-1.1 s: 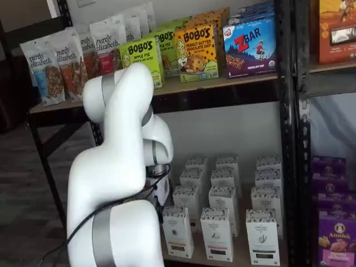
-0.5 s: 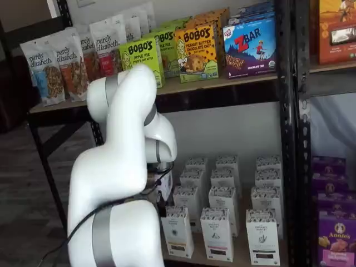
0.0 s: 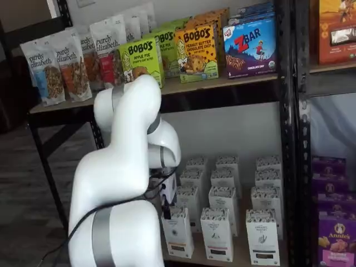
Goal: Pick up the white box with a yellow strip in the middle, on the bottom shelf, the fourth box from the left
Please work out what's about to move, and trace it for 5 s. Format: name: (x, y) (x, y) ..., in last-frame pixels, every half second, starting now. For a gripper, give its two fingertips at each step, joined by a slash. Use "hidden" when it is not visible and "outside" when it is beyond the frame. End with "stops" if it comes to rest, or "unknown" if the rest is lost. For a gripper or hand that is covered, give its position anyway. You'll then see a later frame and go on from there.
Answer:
white box with yellow strip: (177, 232) (177, 232) (177, 232) (177, 232) (177, 232) (177, 233) (176, 234) (174, 235) (172, 235) (171, 233) (169, 229)
gripper: (167, 212)/(173, 197) (170, 216)/(175, 200) (172, 219)/(177, 204) (172, 224)/(177, 209) (173, 224)/(177, 212) (173, 224)/(177, 215) (172, 224)/(175, 215) (171, 225)/(174, 216) (169, 226)/(172, 217) (167, 224)/(170, 215) (164, 220)/(168, 210)

